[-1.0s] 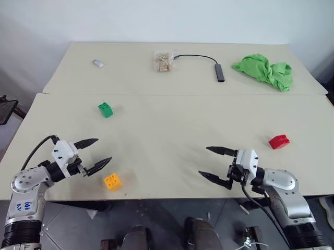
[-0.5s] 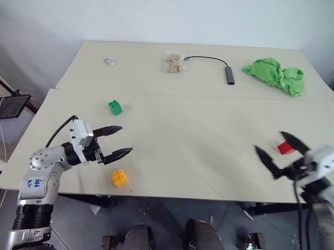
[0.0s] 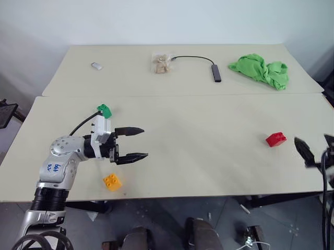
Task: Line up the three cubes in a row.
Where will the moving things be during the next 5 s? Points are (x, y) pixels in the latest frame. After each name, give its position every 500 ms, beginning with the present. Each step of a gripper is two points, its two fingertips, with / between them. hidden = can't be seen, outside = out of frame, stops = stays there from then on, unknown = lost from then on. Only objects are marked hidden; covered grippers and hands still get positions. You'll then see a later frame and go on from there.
red toy brick: (276, 140) (284, 144) (256, 137) (198, 149) stops
green toy brick: (104, 111) (111, 109) (107, 110) (105, 110) (105, 110) (109, 109) (104, 111) (117, 114) (149, 131) (160, 147) (159, 147)
left gripper: (145, 131)/(148, 154) (139, 130)/(145, 151) (133, 129)/(140, 151) (126, 143)/(131, 164) (85, 130)/(101, 142) (75, 132)/(94, 137) (100, 107)/(116, 112) (113, 112)/(121, 117) (148, 126)/(151, 136) (156, 137)/(158, 149) (128, 128)/(130, 148)
right gripper: (324, 134)/(295, 137) (290, 141)/(277, 143) (258, 134)/(248, 140) (197, 143)/(195, 155) (202, 123)/(203, 149) (227, 126)/(218, 150) (228, 127)/(216, 151) (231, 129)/(218, 152) (235, 132)/(222, 155) (233, 136)/(221, 159) (222, 139)/(213, 164)

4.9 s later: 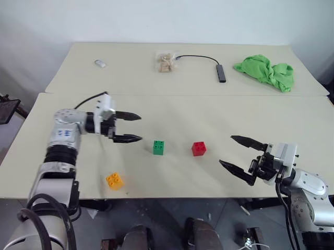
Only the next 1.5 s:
yellow toy brick: (114, 181) (115, 180) (112, 182) (118, 172)
left gripper: (141, 118)/(142, 138) (74, 170)/(82, 190) (99, 176)/(105, 200) (114, 165)/(118, 179)
right gripper: (230, 136)/(219, 160) (190, 149)/(190, 181) (189, 152)/(191, 183) (198, 152)/(197, 182)

